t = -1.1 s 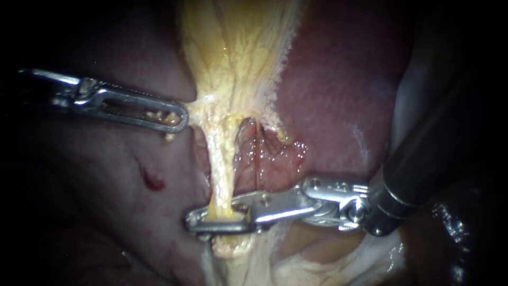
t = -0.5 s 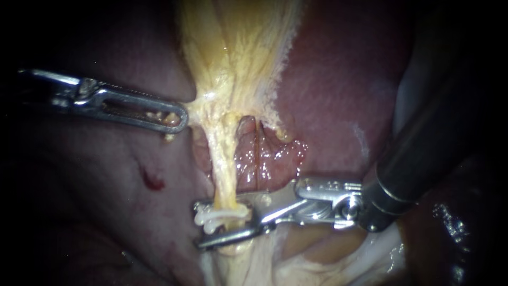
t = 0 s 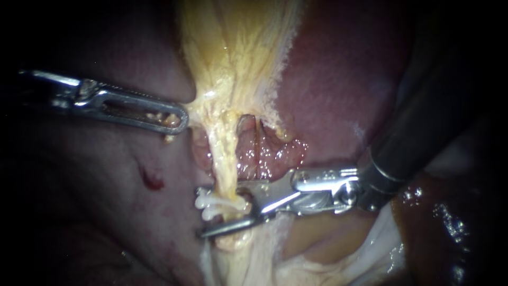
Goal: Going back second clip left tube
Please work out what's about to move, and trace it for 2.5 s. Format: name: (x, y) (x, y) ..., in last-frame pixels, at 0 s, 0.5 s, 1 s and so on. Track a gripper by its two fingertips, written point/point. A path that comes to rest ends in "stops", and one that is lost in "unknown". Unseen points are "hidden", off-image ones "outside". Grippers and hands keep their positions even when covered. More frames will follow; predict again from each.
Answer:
white surgical clip: (221, 201) (223, 199) (223, 199) (223, 199) (228, 199) (233, 198)
yellow gallbladder with duct: (234, 84) (235, 84) (235, 84) (235, 84) (240, 84) (244, 84)
left gripper: (187, 118)/(184, 125) (188, 118)/(185, 126) (188, 118)/(185, 126) (188, 118)/(185, 126) (217, 130)/(214, 137) (234, 129)/(231, 136)
right gripper: (198, 190)/(201, 234) (220, 176)/(218, 222) (256, 160)/(257, 207) (292, 143)/(296, 193) (297, 140)/(301, 189) (299, 140)/(302, 190)

